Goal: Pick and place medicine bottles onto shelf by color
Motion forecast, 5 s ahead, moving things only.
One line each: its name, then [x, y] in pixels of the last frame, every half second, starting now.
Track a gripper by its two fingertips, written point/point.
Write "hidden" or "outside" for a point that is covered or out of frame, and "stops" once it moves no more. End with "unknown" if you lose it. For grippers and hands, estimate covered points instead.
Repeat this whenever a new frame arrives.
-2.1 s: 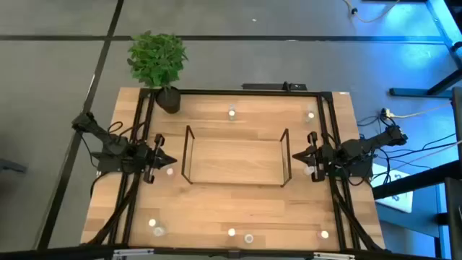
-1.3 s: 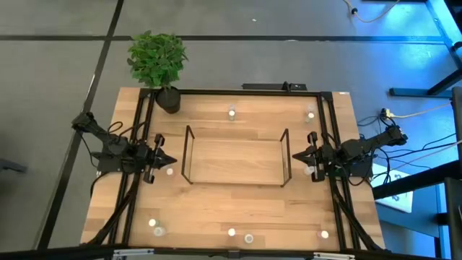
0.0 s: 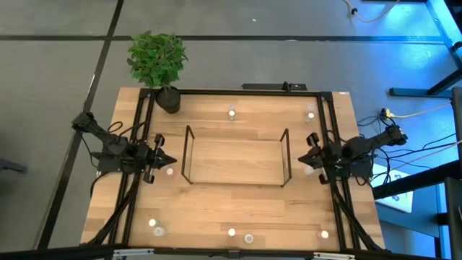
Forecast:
robot's left gripper: [176, 162]/[176, 162] [176, 162]/[176, 162] [176, 162]/[176, 162] [176, 162]/[176, 162] [176, 162]/[176, 162] [176, 162]/[176, 162] [176, 162]/[176, 162] [176, 162]/[176, 162] [176, 160]/[176, 160] [176, 147]/[176, 147] [179, 141]/[179, 141]
robot's right gripper: [299, 159]/[299, 158] [301, 158]/[301, 158] [294, 154]/[294, 154] [296, 151]/[296, 151] [301, 145]/[301, 145] [299, 135]/[299, 135] [303, 124]/[303, 124] [302, 126]/[303, 124] [294, 128]/[295, 126] [292, 124]/[293, 121] [291, 117]/[291, 116]

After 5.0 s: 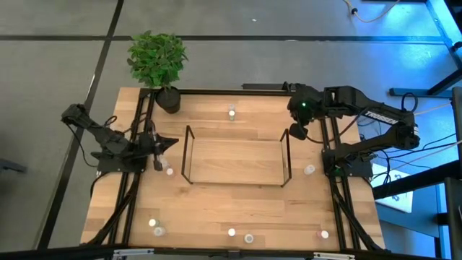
robot's left gripper: [180, 141]/[180, 141] [185, 136]/[185, 136] [188, 129]/[188, 129] [187, 126]/[187, 126] [185, 119]/[185, 119] stops
robot's right gripper: [291, 117]/[291, 116] [288, 116]/[291, 109] [293, 120]/[298, 115] [296, 115]/[302, 110] [294, 114]/[301, 109] [296, 112]/[303, 108] [305, 112]/[312, 108] stops

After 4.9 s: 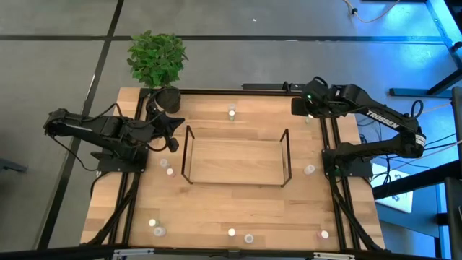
robot's right gripper: [301, 110]/[309, 111] [303, 111]/[312, 112] [301, 109]/[316, 111] [302, 110]/[317, 109] [302, 109]/[316, 109] [306, 111]/[320, 109] [304, 117]/[316, 115] [305, 117]/[318, 116] [305, 117]/[317, 116] [305, 117]/[318, 116] [306, 121]/[318, 119]

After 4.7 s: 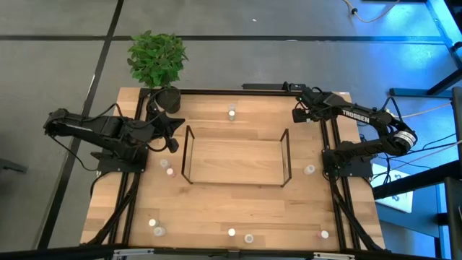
robot's right gripper: [305, 117]/[318, 116] [303, 118]/[316, 116] [304, 117]/[316, 115] [304, 117]/[315, 116] [307, 121]/[316, 120] [306, 116]/[314, 115] [305, 116]/[314, 115] [307, 116]/[313, 115] [304, 117]/[309, 116] [300, 109]/[305, 108] [292, 97]/[296, 95]

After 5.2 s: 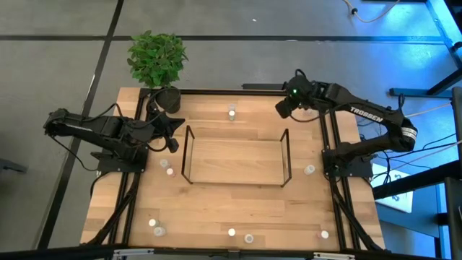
robot's left gripper: [186, 120]/[186, 120] [190, 144]/[190, 144] [190, 158]/[190, 158] [186, 172]/[186, 172] [190, 175]/[190, 175] [192, 174]/[192, 174] [195, 170]/[195, 170] [196, 168]/[196, 168] [203, 159]/[203, 159] stops
robot's right gripper: [285, 100]/[290, 96] [276, 111]/[280, 107] [270, 116]/[273, 111] [263, 135]/[264, 129] [260, 142]/[261, 136] [256, 146]/[256, 140] [257, 144]/[258, 138] [255, 147]/[255, 141] [254, 146]/[254, 140] [259, 146]/[259, 140] [262, 140]/[262, 134]

